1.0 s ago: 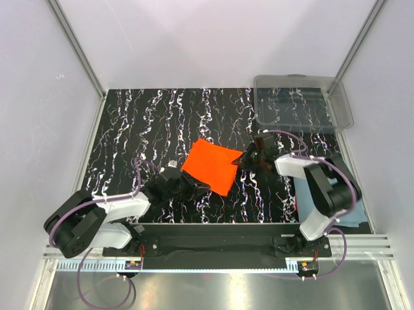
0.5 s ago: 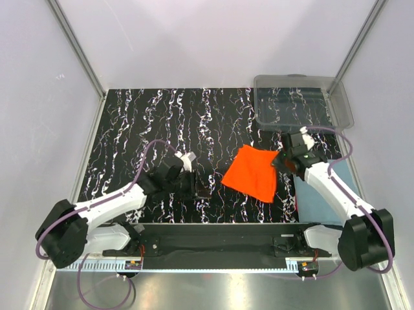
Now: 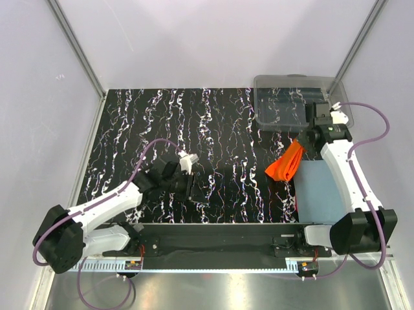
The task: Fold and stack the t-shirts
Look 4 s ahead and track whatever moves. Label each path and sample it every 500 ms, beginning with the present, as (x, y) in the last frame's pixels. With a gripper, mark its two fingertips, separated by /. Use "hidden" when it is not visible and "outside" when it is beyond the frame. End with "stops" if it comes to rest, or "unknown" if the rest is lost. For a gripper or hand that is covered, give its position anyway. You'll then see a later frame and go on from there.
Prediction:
orange folded t-shirt: (287, 162) (301, 158) (315, 155) (324, 158) (322, 165) (322, 171) (324, 182) (328, 186) (329, 187)
robot's left gripper: (204, 201)/(207, 201) (201, 200)/(204, 200) (200, 200)/(202, 200) (201, 200)/(203, 200) (201, 200)/(203, 201) (201, 201)/(203, 201) (201, 202)/(202, 202) (199, 203)/(201, 203) (192, 208)/(196, 207)
robot's right gripper: (304, 144)/(304, 145) (326, 136)/(326, 136) (339, 138)/(339, 138) (345, 144)/(346, 144) (345, 155)/(345, 155) (343, 169)/(343, 169) (342, 177)/(346, 182) (333, 156)/(350, 176) (242, 172)/(263, 181)

